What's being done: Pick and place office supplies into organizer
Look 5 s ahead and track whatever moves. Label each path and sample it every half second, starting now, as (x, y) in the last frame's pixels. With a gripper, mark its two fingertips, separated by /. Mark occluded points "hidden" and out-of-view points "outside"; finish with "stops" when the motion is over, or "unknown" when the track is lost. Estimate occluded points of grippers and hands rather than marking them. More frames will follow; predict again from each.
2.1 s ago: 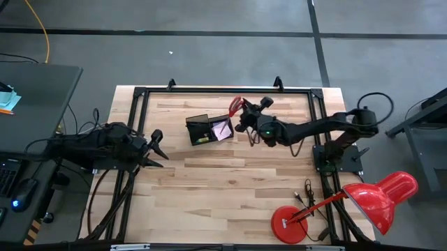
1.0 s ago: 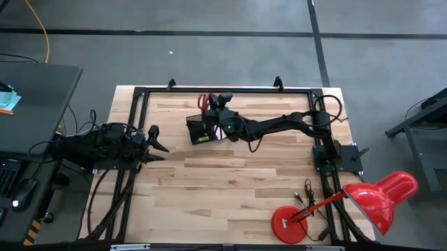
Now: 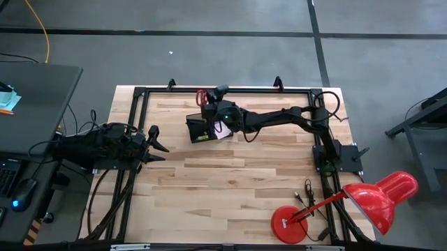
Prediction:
red-handled scissors: (202, 107) (200, 111) (198, 116) (197, 120) (198, 122) (200, 123) (202, 124) stops
black desk organizer: (210, 128) (208, 133) (207, 138) (206, 143) (207, 145) stops
lilac sticky note pad: (221, 129) (220, 134) (219, 139) (219, 142) (220, 144) stops
robot's left gripper: (169, 153)/(166, 160) (169, 153)/(166, 160) (170, 153)/(167, 160) (172, 150)/(170, 157) (172, 150)/(170, 157) (172, 150)/(170, 157) (173, 148)/(171, 155) (173, 139)/(173, 146) stops
robot's right gripper: (206, 92)/(206, 92) (204, 98)/(204, 97) (203, 102)/(203, 102) (200, 111)/(200, 111) (199, 113)/(198, 113) (198, 116)/(198, 116) (201, 119)/(201, 119) (206, 111)/(206, 111) (218, 117)/(218, 114) (216, 123)/(215, 116) (214, 129)/(214, 124)

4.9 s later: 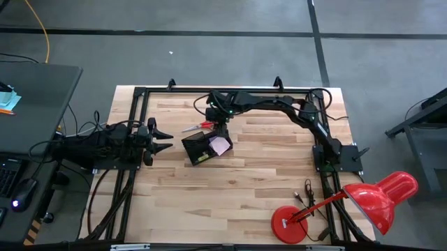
red-handled scissors: (203, 125) (203, 126) (203, 126) (203, 126) (203, 126) (203, 126) (203, 126) (205, 125) (208, 126) (207, 120) (204, 109)
robot's right gripper: (214, 129)/(213, 123) (216, 132)/(216, 127) (215, 129)/(214, 121) (217, 129)/(217, 122) (212, 132)/(213, 125) (214, 132)/(215, 125) (216, 130)/(217, 123) (216, 129)/(217, 127) (217, 131)/(217, 130) (219, 123)/(219, 122) (215, 114)/(215, 114)

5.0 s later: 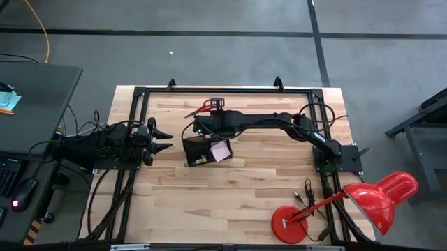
red-handled scissors: (204, 109) (213, 115) (221, 119) stops
robot's right gripper: (215, 114)/(215, 114) (215, 121)/(215, 121) (221, 128)/(221, 128) (222, 119)/(222, 119) (234, 116)/(236, 115) (227, 123)/(233, 118) (230, 122)/(235, 118) (232, 125)/(236, 122) (235, 123)/(236, 122) (234, 116)/(234, 116) (234, 107)/(234, 107)

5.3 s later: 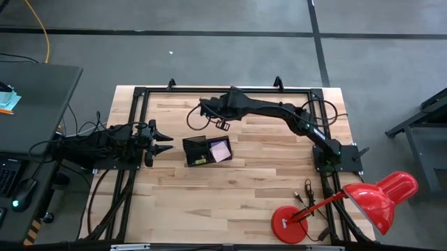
red-handled scissors: (218, 120) (210, 126) (209, 128) (211, 128) (213, 128) (209, 131) (207, 133) stops
robot's right gripper: (229, 107)/(229, 106) (225, 113)/(225, 113) (222, 118)/(222, 118) (214, 117)/(214, 117) (211, 117)/(211, 117) (205, 122)/(204, 122) (203, 124)/(203, 124) (201, 129)/(199, 129) (203, 131)/(197, 127) (207, 134)/(199, 129) (204, 172)/(203, 160)

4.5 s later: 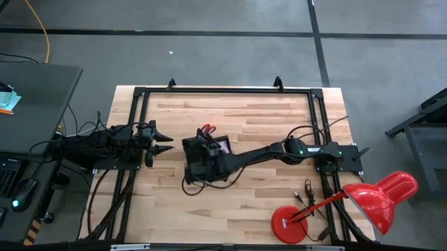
robot's left gripper: (173, 141)/(173, 147) (173, 141)/(173, 147) (173, 143)/(173, 149) (173, 142)/(173, 148) (172, 135)/(173, 141) (166, 128)/(167, 135) (167, 130)/(167, 137) (172, 136)/(171, 143) (174, 140)/(174, 147) stops
robot's right gripper: (207, 134)/(199, 129) (204, 172)/(203, 160) (184, 209)/(181, 196) (206, 195)/(203, 182) (239, 172)/(236, 159) (258, 162)/(256, 148) (275, 162)/(271, 149) (278, 164)/(273, 151) (286, 163)/(280, 150) (290, 160)/(284, 147) (288, 160)/(283, 147)

